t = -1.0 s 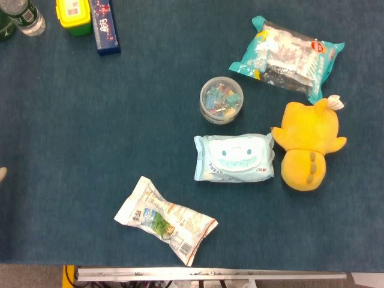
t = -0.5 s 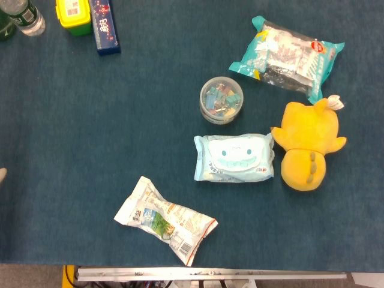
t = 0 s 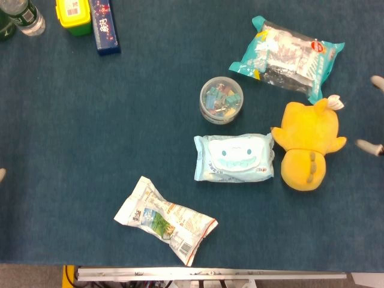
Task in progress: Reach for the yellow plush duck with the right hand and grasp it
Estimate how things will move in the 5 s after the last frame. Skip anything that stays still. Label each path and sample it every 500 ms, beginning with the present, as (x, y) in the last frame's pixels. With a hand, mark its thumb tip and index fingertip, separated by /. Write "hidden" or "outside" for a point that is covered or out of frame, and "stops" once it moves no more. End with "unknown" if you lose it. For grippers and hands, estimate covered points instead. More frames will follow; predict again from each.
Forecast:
right robot hand: (357, 142)/(372, 78) (328, 130)/(331, 74) (295, 131)/(293, 78) (286, 135)/(285, 86) (288, 127)/(289, 76) (291, 139)/(290, 86) (283, 136)/(283, 85) (285, 131)/(286, 80) (283, 137)/(283, 85) (287, 129)/(289, 77) (298, 124)/(304, 67)

